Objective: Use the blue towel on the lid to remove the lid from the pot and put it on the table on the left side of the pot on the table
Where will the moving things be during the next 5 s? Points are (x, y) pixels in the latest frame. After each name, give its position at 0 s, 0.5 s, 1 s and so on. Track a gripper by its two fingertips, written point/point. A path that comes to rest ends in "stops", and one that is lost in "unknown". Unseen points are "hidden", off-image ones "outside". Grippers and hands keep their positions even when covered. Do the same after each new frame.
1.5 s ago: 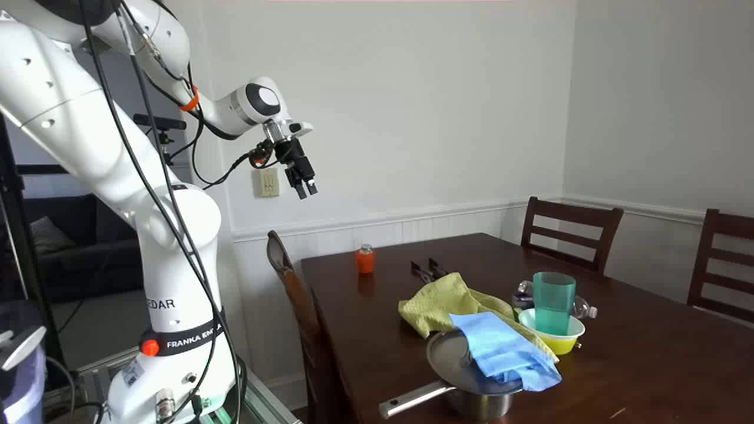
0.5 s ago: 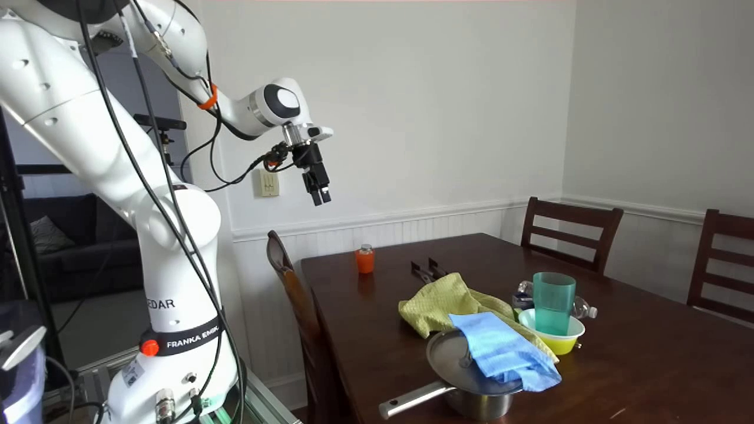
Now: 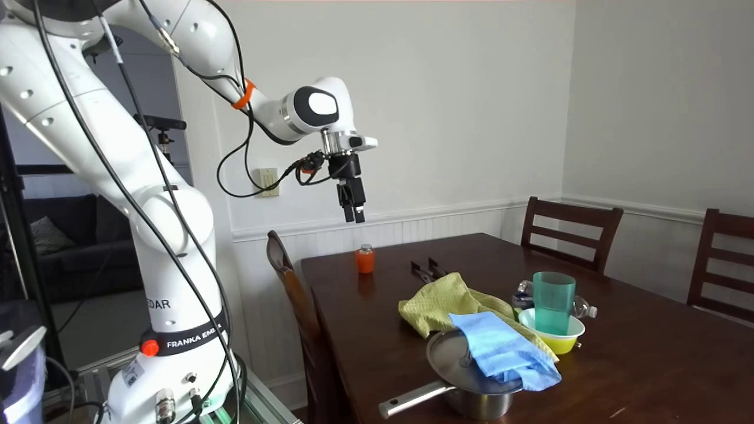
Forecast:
gripper: (362, 222)/(352, 221) (384, 236)/(369, 231) (385, 236)/(368, 231) (411, 247)/(386, 240) (428, 272)/(398, 261) (443, 283)/(410, 270) (448, 289)/(414, 276) (476, 306)/(438, 292) (501, 337)/(459, 319) (507, 349)/(465, 328) (502, 354)/(463, 333)

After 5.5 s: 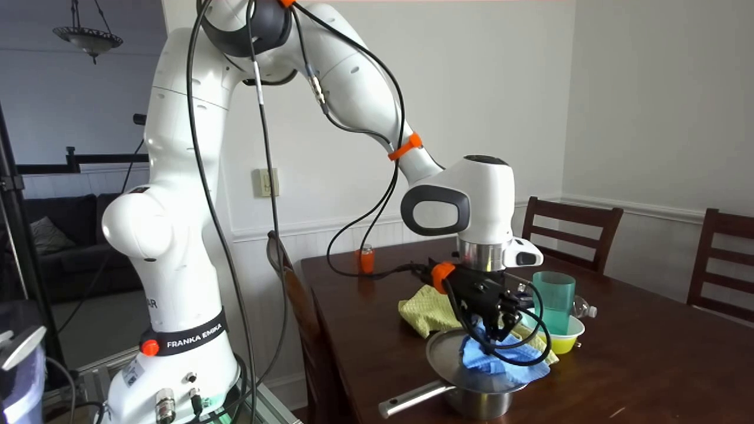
blue towel: (503, 356) (504, 355) (510, 328) (493, 315) (467, 308) (442, 301) (424, 306) (407, 315) (403, 329) (402, 340) (403, 350)
metal pot lid: (477, 360) (482, 359) (489, 334) (474, 322) (452, 314) (429, 307) (411, 312) (395, 320) (392, 333) (393, 344) (395, 355)
gripper: (490, 353)/(474, 344) (488, 351)/(483, 349) (497, 330)/(492, 329) (480, 300)/(476, 299) (443, 294)/(440, 294) (431, 296)/(427, 295) (426, 298)/(423, 297) (403, 310)/(400, 309) (396, 325)/(394, 324) (400, 337)/(398, 336) (400, 346)/(398, 344)

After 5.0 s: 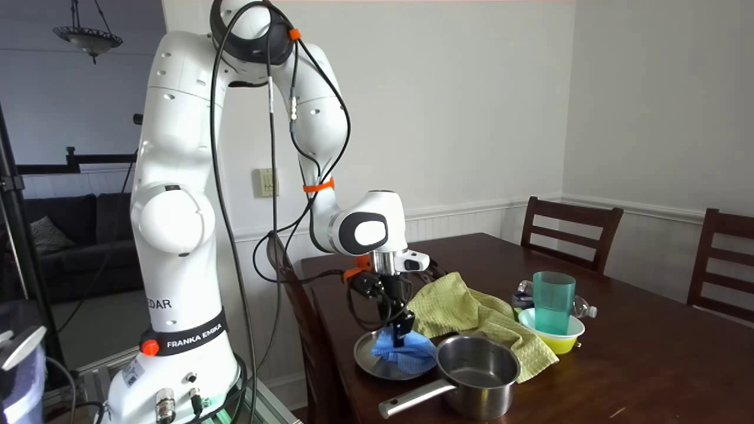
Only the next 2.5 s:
gripper: (400, 346)/(398, 344) (401, 348)/(398, 346) (407, 350)/(396, 341) (416, 342)/(397, 328) (415, 323)/(397, 311) (415, 278)/(397, 270)

